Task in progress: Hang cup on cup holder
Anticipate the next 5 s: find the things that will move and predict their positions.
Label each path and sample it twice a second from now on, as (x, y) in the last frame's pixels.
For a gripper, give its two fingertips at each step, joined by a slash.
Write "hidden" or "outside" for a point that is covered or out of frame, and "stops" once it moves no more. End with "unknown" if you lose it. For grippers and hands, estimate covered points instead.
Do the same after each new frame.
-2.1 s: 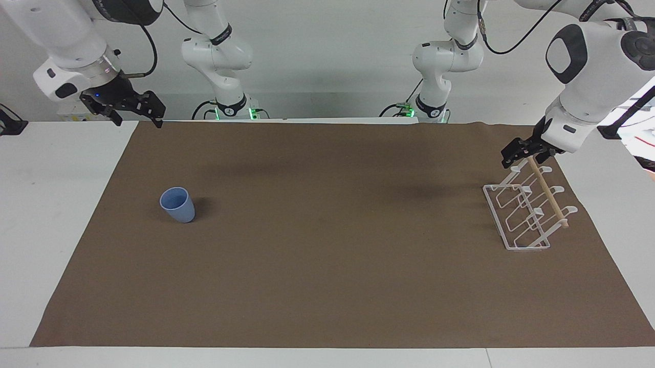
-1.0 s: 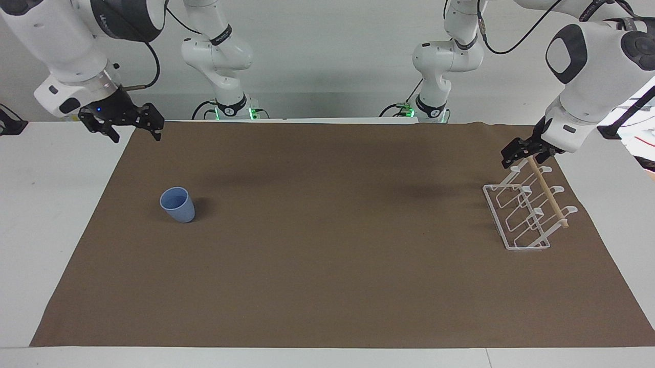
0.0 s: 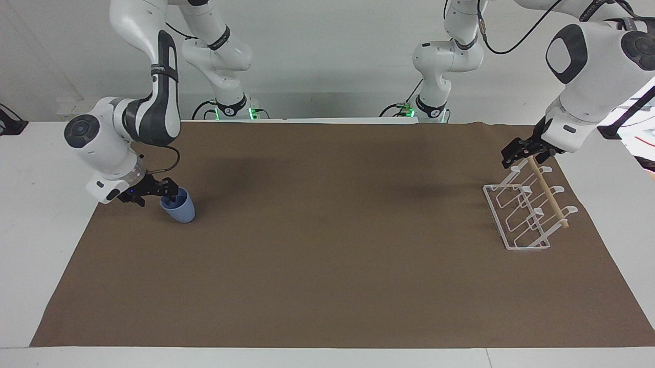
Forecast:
blue cup: (178, 204) (178, 204) (178, 201) (185, 192) (232, 164) (297, 148) (333, 146) (340, 145) stops
robot's left gripper: (507, 165)/(538, 160) (507, 165)/(538, 160) (506, 165)/(538, 160) (504, 165)/(534, 159) (486, 172)/(510, 156) (440, 177)/(452, 154) (425, 173)/(431, 149) (422, 186)/(426, 164) (393, 182)/(400, 162) (375, 175)/(380, 155) (365, 170)/(370, 150)
robot's right gripper: (145, 204)/(174, 200) (157, 202)/(173, 200) (164, 201)/(166, 201) (164, 194)/(166, 194) (221, 168)/(222, 167) (279, 153)/(280, 152) (332, 150)/(332, 149) stops

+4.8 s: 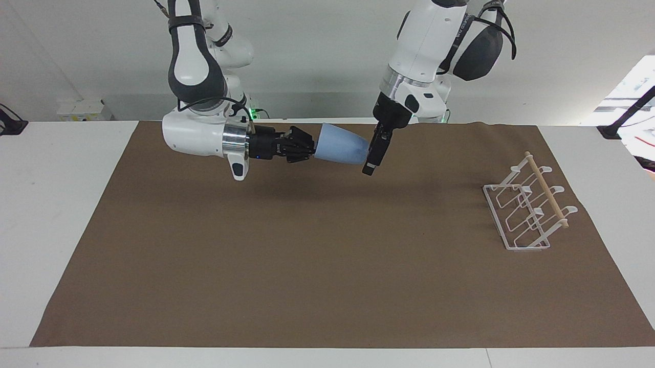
blue cup: (341, 144) (340, 144) (341, 146) (340, 146) (339, 146) (338, 146) (338, 146) (340, 148) (381, 159) (448, 167) (513, 173)
robot's left gripper: (369, 172)/(374, 152) (356, 167)/(361, 148) (340, 163)/(346, 146) (336, 166)/(342, 149) (339, 168)/(344, 150) (340, 169)/(345, 155) (340, 169)/(344, 155) (337, 168)/(342, 154) (380, 180)/(385, 165) (470, 186)/(479, 164) (530, 188)/(534, 162)
robot's right gripper: (330, 150)/(330, 149) (329, 150)/(329, 149) (329, 151)/(329, 150) (328, 151)/(328, 151) (328, 151)/(328, 151) (327, 152)/(327, 151) (327, 152)/(327, 151) (319, 158)/(323, 145) (261, 172)/(278, 156) (174, 162)/(205, 153) (114, 121)/(155, 120)

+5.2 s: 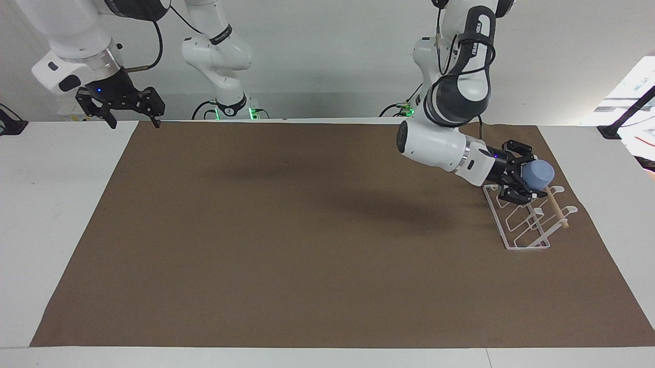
blue cup: (532, 176) (542, 195) (548, 197) (545, 201) (537, 209) (527, 219) stops
robot's left gripper: (546, 193)/(547, 167) (560, 211)/(555, 185) (569, 211)/(563, 186) (562, 216)/(556, 192) (559, 220)/(553, 193) (564, 224)/(556, 193) (555, 217)/(551, 185) (582, 202)/(586, 170) (547, 187)/(564, 163) (517, 159)/(548, 148) (508, 139)/(546, 137)

